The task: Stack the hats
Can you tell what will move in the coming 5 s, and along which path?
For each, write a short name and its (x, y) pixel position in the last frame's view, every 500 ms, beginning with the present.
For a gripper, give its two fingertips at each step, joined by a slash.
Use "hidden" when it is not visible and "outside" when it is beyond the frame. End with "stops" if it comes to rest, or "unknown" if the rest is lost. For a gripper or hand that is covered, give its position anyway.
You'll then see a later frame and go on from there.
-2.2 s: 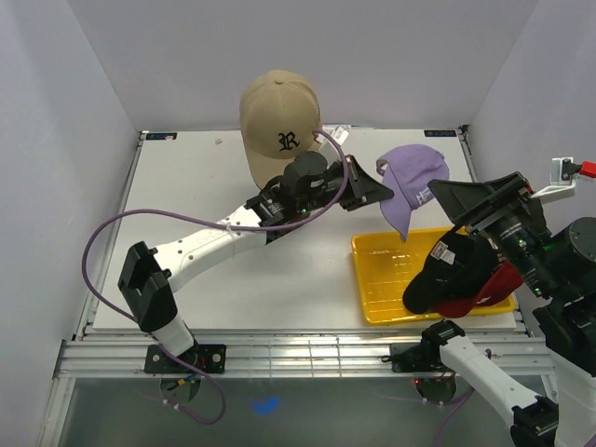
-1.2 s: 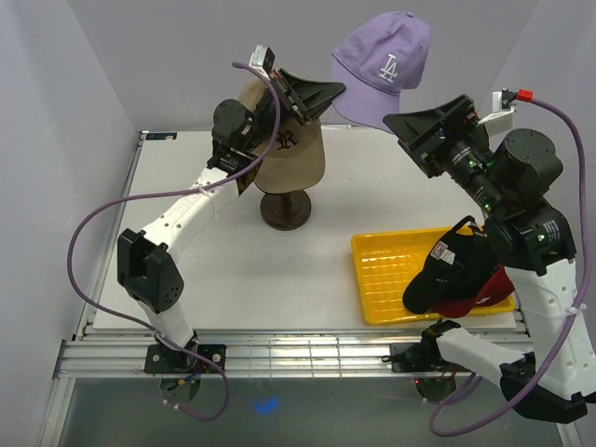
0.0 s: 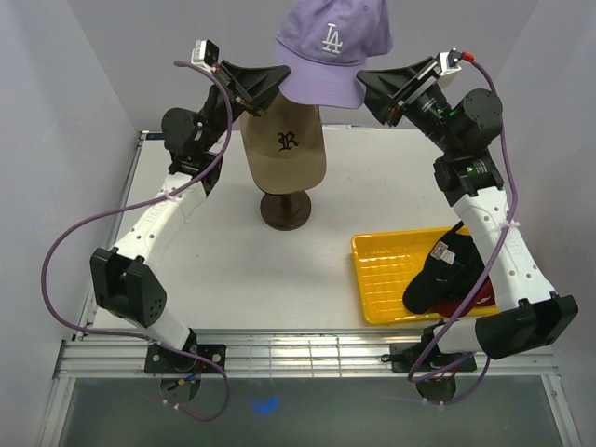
purple LA cap: (332, 47) (297, 44) (279, 54) (275, 72) (274, 86) (275, 94) (278, 106) (278, 117) (279, 123) (279, 126) (279, 128)
robot's left gripper: (287, 66)/(287, 66) (262, 72)/(262, 72) (250, 88)/(250, 88) (248, 108)/(248, 108) (249, 122)/(249, 122) (253, 128)/(253, 128) (254, 142)/(254, 142) (257, 153)/(257, 153) (257, 161)/(257, 161) (259, 165)/(259, 165) (260, 168)/(260, 166)
robot's right gripper: (358, 72)/(355, 85) (336, 65)/(336, 69) (318, 74)/(317, 77) (313, 93)/(313, 95) (313, 106)/(313, 108) (314, 115)/(315, 117) (315, 124)/(315, 126) (316, 138)/(316, 140) (316, 144)/(316, 145) (317, 148)/(318, 150) (319, 148)/(320, 150)

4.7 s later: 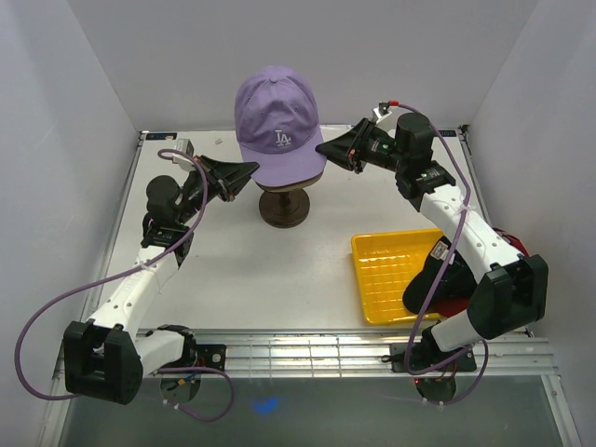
robot's left gripper: (259, 166)/(259, 166) (261, 173)/(261, 169) (265, 189)/(265, 179) (265, 190)/(265, 180) (265, 186)/(265, 177) (267, 159)/(268, 155) (402, 239)/(413, 242) (437, 275)/(450, 282) (432, 284)/(445, 291) (436, 289)/(443, 292) (440, 282)/(440, 282)
robot's right gripper: (318, 149)/(318, 151) (319, 148)/(320, 150) (321, 145)/(322, 147) (325, 147)/(328, 152) (333, 157)/(340, 164) (384, 172)/(399, 182) (449, 191)/(462, 194) (444, 195)/(459, 200) (435, 197)/(451, 202) stops

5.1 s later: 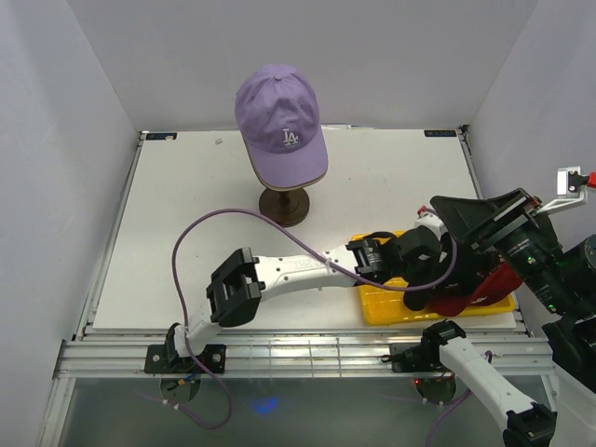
black NY cap: (452, 267) (438, 155) (404, 76) (372, 66) (340, 57) (312, 50) (302, 52) (292, 53) (288, 54) (281, 59) (275, 64)
robot's left gripper: (437, 276)/(437, 276) (417, 174)/(417, 174) (379, 98)/(379, 98) (316, 62)/(316, 62) (284, 65)/(284, 65) (279, 71)/(279, 71) (269, 84)/(269, 84) (263, 86)/(263, 86) (258, 87)/(258, 87) (248, 90)/(248, 90) (249, 99)/(249, 99)
robot's right gripper: (433, 195)/(450, 200) (426, 174)/(439, 180) (400, 149)/(408, 158) (373, 107)/(379, 125) (347, 82)/(347, 104) (347, 77)/(343, 93) (338, 85)/(336, 94) (331, 82)/(328, 90) (328, 70)/(327, 74) (314, 69)/(313, 72) (316, 89)/(316, 92)

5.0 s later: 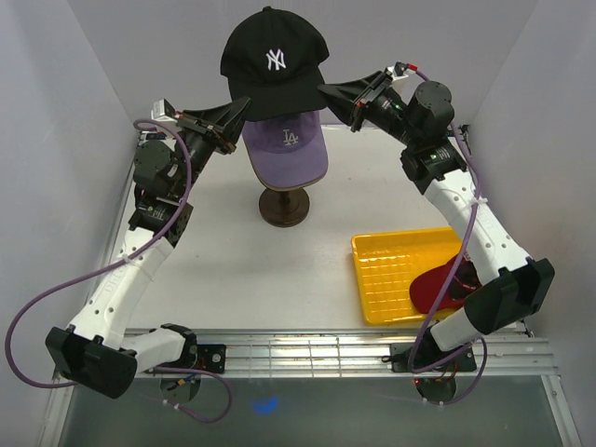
black NY cap: (275, 64) (274, 74) (273, 82) (272, 90) (274, 99) (277, 102) (277, 111) (279, 118) (280, 124) stops
robot's left gripper: (249, 99)/(249, 99) (252, 110)/(252, 110) (253, 117)/(253, 117) (255, 127)/(255, 127) (258, 138)/(258, 138) (262, 141)/(262, 141) (263, 152)/(263, 152) (266, 159)/(266, 159) (267, 167)/(267, 167) (268, 174)/(268, 174) (271, 171)/(270, 170)
robot's right gripper: (316, 89)/(316, 92) (317, 98)/(316, 101) (315, 109)/(314, 111) (315, 116)/(314, 119) (316, 125)/(316, 127) (319, 128)/(319, 131) (319, 137)/(319, 139) (321, 142)/(321, 144) (322, 150)/(322, 152) stops

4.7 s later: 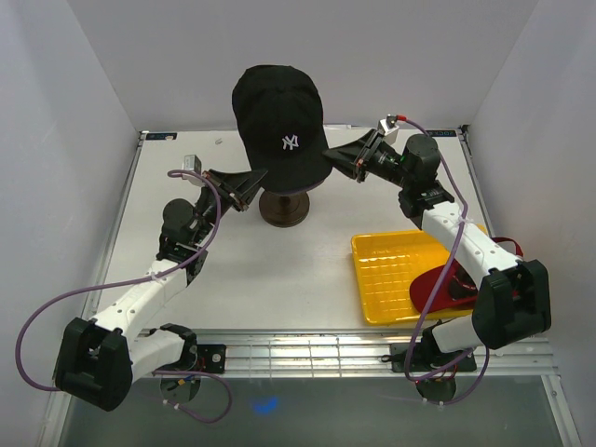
purple LA cap: (281, 131) (281, 129) (280, 127) (276, 124) (275, 121) (273, 117) stops
black NY cap: (280, 129) (280, 126) (280, 124) (277, 122) (276, 119) (274, 115) stops
dark wooden hat stand: (283, 188) (282, 187) (281, 185) (277, 183) (276, 182) (274, 179) stops
robot's left gripper: (269, 174)/(269, 174) (272, 172)/(272, 170) (273, 172)/(273, 170) (275, 172)/(275, 170) (273, 189)/(278, 181) (222, 128)/(232, 118) (180, 90)/(187, 78) (187, 74)/(192, 64) (205, 68)/(208, 62) (221, 65)/(225, 61) (222, 67)/(227, 64)
robot's right gripper: (323, 154)/(323, 156) (324, 148)/(324, 150) (324, 145)/(324, 146) (322, 140)/(322, 141) (323, 136)/(324, 137) (320, 129)/(320, 131) (319, 124)/(320, 126) stops

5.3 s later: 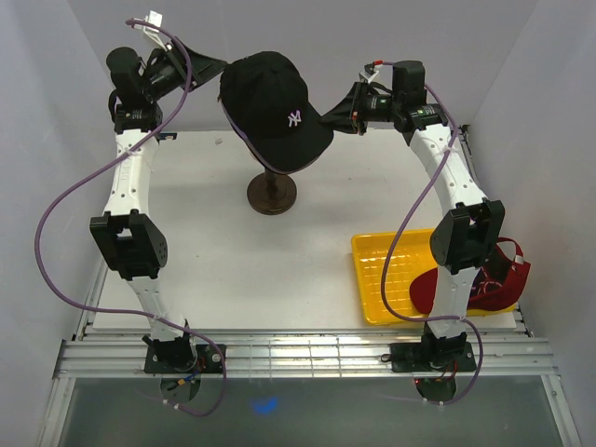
black NY cap: (274, 112) (274, 112) (274, 112) (274, 112) (275, 111) (274, 110) (273, 110) (272, 109) (271, 108) (266, 100) (267, 101)
robot's left gripper: (223, 67)/(228, 64) (224, 67)/(230, 66) (221, 68)/(227, 66) (219, 68)/(224, 67) (224, 69)/(228, 68) (226, 70)/(227, 70) (223, 68)/(224, 68) (220, 73)/(221, 73) (220, 73)/(221, 72) (213, 86)/(217, 83) (211, 83)/(219, 79)
robot's right gripper: (320, 123)/(321, 125) (320, 123)/(321, 125) (320, 123)/(321, 125) (320, 123)/(321, 125) (321, 123)/(321, 125) (321, 124)/(322, 125) (320, 126)/(320, 127) (319, 127)/(320, 129) (319, 126)/(320, 128) (326, 150)/(330, 154) (331, 147)/(335, 151)

